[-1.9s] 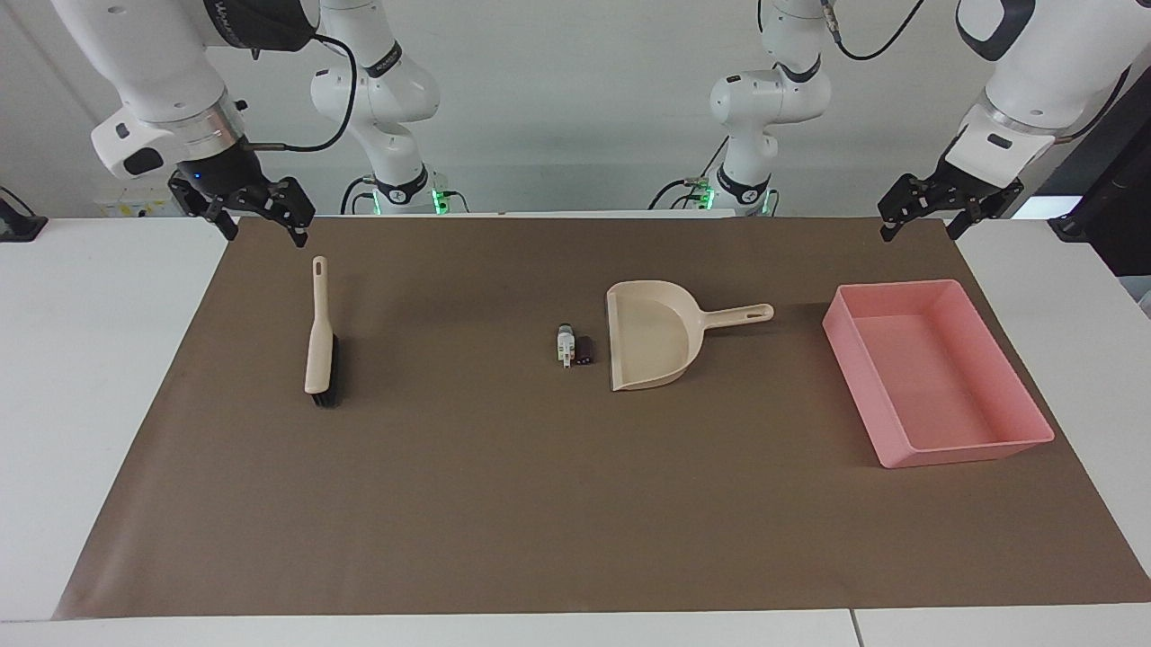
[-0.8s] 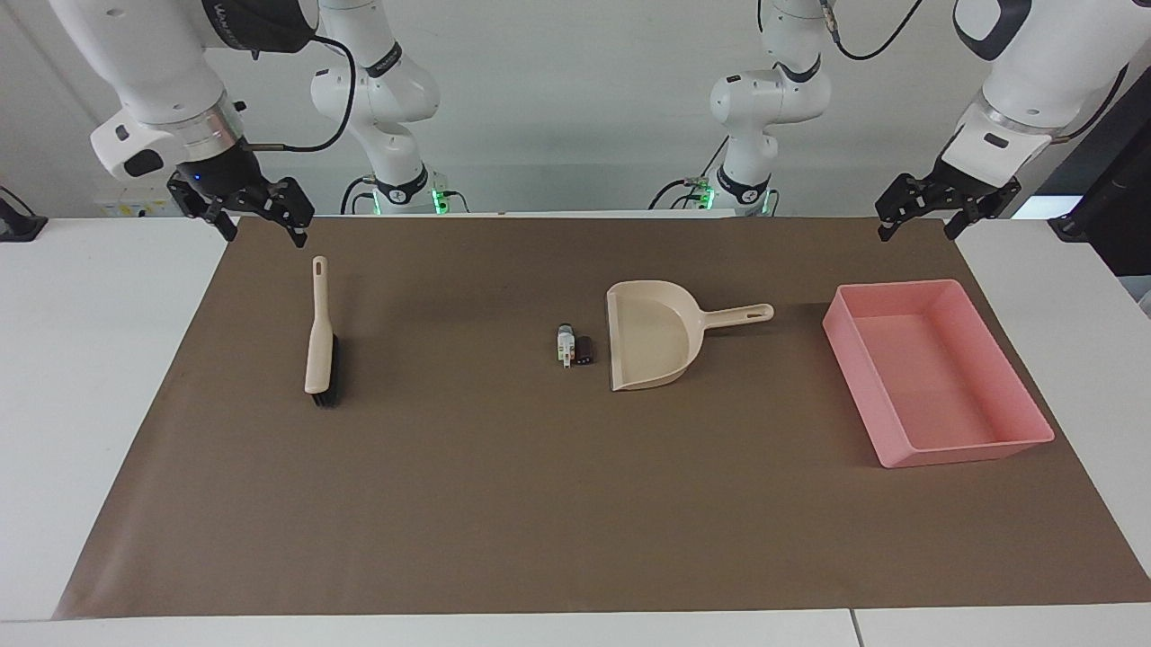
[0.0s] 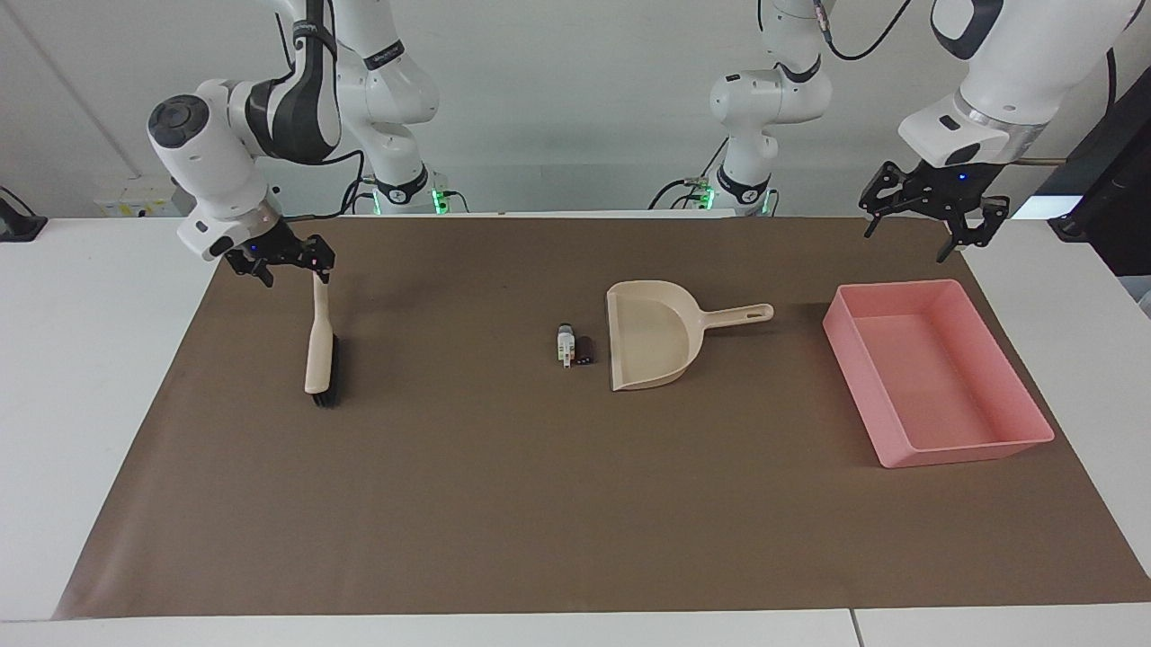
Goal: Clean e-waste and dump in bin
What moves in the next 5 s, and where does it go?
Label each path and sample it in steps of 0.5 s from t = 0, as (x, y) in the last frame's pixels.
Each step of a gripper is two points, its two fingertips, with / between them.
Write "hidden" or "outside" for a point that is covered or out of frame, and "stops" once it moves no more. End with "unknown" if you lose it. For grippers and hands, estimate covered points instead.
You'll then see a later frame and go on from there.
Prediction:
beige hand brush: (322, 340) (322, 340) (322, 340) (322, 340) (317, 340) (313, 341) (334, 337) (406, 320) (473, 304) (512, 305) (528, 315)
robot's left gripper: (872, 234)/(939, 256) (807, 234)/(848, 272) (755, 276)/(778, 313) (726, 296)/(741, 332) (717, 301)/(731, 336) (704, 303)/(717, 335) (708, 314)/(713, 327) (722, 309)/(726, 323) (718, 315)/(721, 329) (704, 321)/(707, 336) (702, 322)/(704, 336)
robot's right gripper: (272, 282)/(325, 279) (290, 295)/(337, 293) (295, 295)/(339, 292) (301, 295)/(339, 293) (313, 296)/(331, 295) (317, 297)/(331, 296) (320, 293)/(335, 293) (405, 267)/(419, 266) (471, 254)/(484, 252) (494, 256)/(507, 254) (507, 277)/(520, 276)

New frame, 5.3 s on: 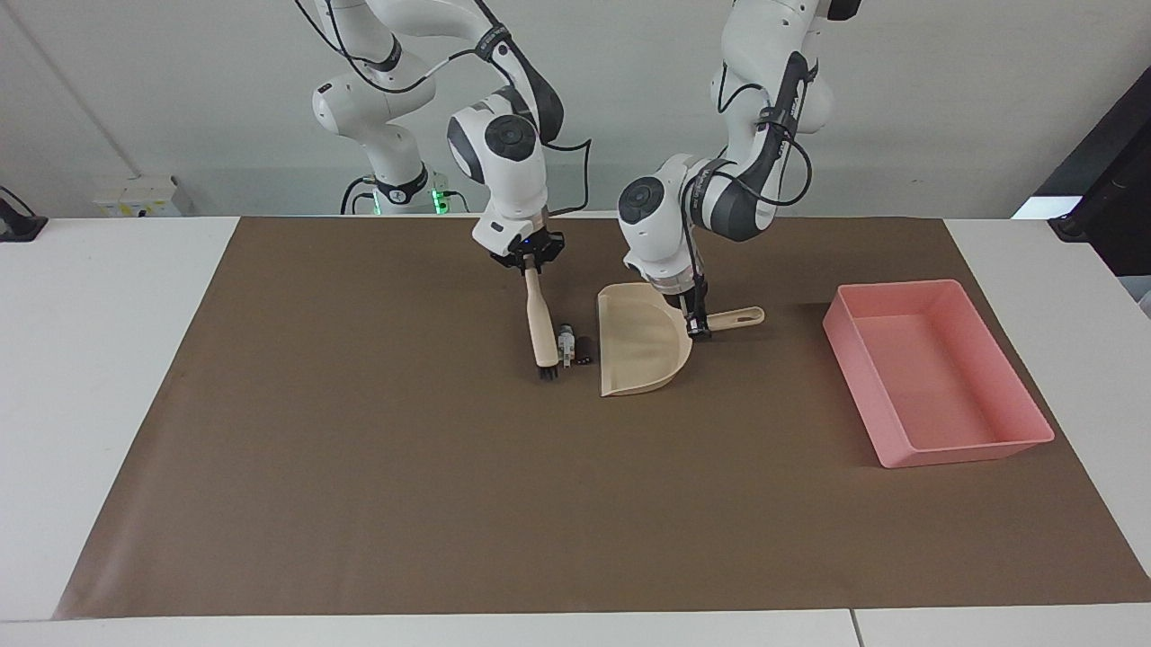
beige hand brush: (540, 315) (587, 300) (623, 291) (594, 287) (455, 307) (307, 340) (293, 349) stops
beige dustpan: (658, 336) (658, 336) (659, 338) (668, 349) (728, 342) (809, 329) (934, 315) (1009, 309) (1026, 319) (1018, 327) (1021, 316)
white and green push-button switch: (567, 345) (606, 330) (640, 327) (652, 338) (710, 329) (788, 316) (909, 301) (984, 297) (995, 304) (928, 342) (904, 359)
black cylindrical capacitor: (584, 350) (621, 353) (659, 372) (668, 382) (723, 369) (802, 353) (952, 350) (1032, 345) (1011, 344) (921, 397) hidden
robot's left gripper: (702, 322)/(704, 336) (702, 322)/(704, 336) (702, 322)/(705, 336) (715, 335)/(719, 349) (749, 327)/(753, 342) (873, 311)/(881, 326) (1000, 291)/(1013, 306) (1095, 275)/(1110, 290) (1103, 286)/(1115, 303) (1094, 283)/(1104, 300) (1102, 257)/(1112, 275)
robot's right gripper: (526, 273)/(539, 271) (565, 258)/(577, 255) (605, 246)/(617, 241) (586, 243)/(599, 239) (419, 245)/(434, 245) (307, 289)/(322, 288) (291, 304)/(305, 303) (290, 302)/(304, 302) (244, 307)/(294, 306) (206, 274)/(267, 282) (187, 259)/(251, 270)

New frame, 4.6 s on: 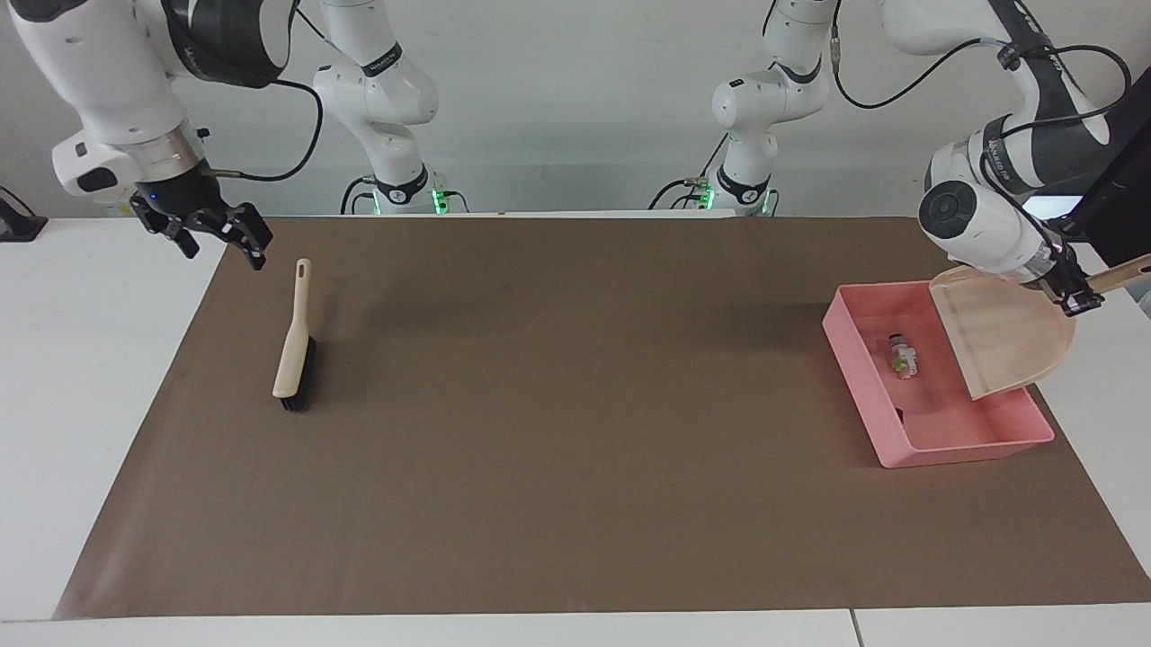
beige dustpan: (1016, 327) (1023, 312) (1023, 290) (905, 287) (777, 306) (703, 336) (678, 350) stops
robot's left gripper: (1091, 280)/(1101, 297) (1096, 256)/(1105, 274) (1102, 230)/(1111, 249) (975, 252)/(981, 269) (824, 282)/(827, 298) (744, 319)/(747, 333) (728, 333)/(731, 348) (743, 303)/(765, 339) (784, 292)/(836, 301) (858, 294)/(913, 290) (905, 260)/(967, 254)
robot's right gripper: (195, 254)/(257, 265) (195, 260)/(259, 271) (220, 245)/(283, 255) (220, 242)/(283, 252) (226, 243)/(290, 252) (226, 243)/(290, 252) (226, 243)/(290, 252) (226, 243)/(290, 252) (226, 243)/(290, 252) (236, 243)/(299, 251) (236, 243)/(298, 251)

